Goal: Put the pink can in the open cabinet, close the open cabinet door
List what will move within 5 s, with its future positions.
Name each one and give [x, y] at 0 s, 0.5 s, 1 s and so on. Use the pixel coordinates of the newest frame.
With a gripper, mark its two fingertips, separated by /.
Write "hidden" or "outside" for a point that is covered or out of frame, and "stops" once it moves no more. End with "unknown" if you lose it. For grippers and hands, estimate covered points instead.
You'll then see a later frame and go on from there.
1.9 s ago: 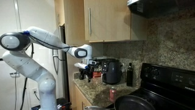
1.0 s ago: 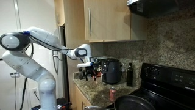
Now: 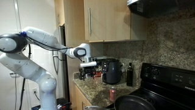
gripper: [94, 79]/[85, 81] [90, 80]/[81, 81] [89, 79]/[81, 81] [88, 65]/[82, 67] [88, 63]/[81, 65] [81, 55]/[74, 59] [75, 47]/[67, 53] [76, 52]/[68, 57] [76, 49]/[69, 54] [77, 36]/[72, 42] [77, 31]/[72, 37]

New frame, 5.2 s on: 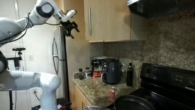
wooden cabinet door with metal handle: [108, 20] [108, 20] [108, 20] [110, 20] [112, 19] stops
gripper: [79, 32]/[74, 38] [87, 28]/[85, 34] [91, 25]/[88, 33] [97, 24]/[91, 33] [90, 28]/[80, 40] [89, 48]/[78, 56] [92, 64]/[83, 67] [94, 66]/[85, 67] [99, 68]/[90, 68] [99, 70]/[90, 69] [103, 78]/[94, 76]

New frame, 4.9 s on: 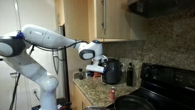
gripper: [103, 78]/[94, 76] [105, 80]/[96, 77] [109, 78]/[100, 76] [111, 79]/[102, 76] [111, 79]/[102, 76] [111, 79]/[103, 76] [117, 87]/[109, 86] [116, 88]/[108, 86] [115, 90]/[107, 88] [115, 90]/[108, 88] [115, 91]/[109, 89]

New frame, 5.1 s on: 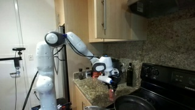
pink can: [112, 94] [113, 93] [114, 93] [114, 93] stops
gripper: [115, 91]/[110, 89] [114, 90]/[111, 89] [115, 91]/[110, 89] [115, 89]/[108, 86] [115, 89]/[108, 86] [116, 88]/[110, 84] [117, 88]/[111, 85] [117, 88]/[111, 85] [118, 94]/[112, 90] [120, 93]/[116, 90] [118, 93]/[115, 91]

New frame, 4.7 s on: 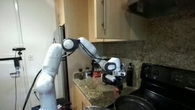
pink can: [116, 92] [114, 91] [111, 88] [106, 85] [104, 85] [101, 74] [97, 58] [94, 47] [92, 37] [92, 30] hidden
gripper: [120, 93]/[117, 91] [117, 93]/[113, 90] [116, 88]/[111, 87] [111, 81]/[106, 81] [108, 88]/[103, 87] [107, 70]/[102, 71] [103, 61]/[98, 63] [97, 42]/[93, 44] [95, 37]/[91, 39] [95, 29]/[92, 30] [99, 26]/[96, 26]

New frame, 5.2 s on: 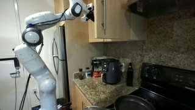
gripper: [101, 24]/[98, 23] [102, 24]/[99, 23] [107, 27]/[105, 26] [106, 26]/[105, 25] [105, 25]/[103, 25] [107, 30]/[106, 29] [109, 32]/[109, 30] [109, 33]/[109, 31] [111, 35]/[111, 33] [110, 35]/[109, 32] [108, 36]/[107, 33]

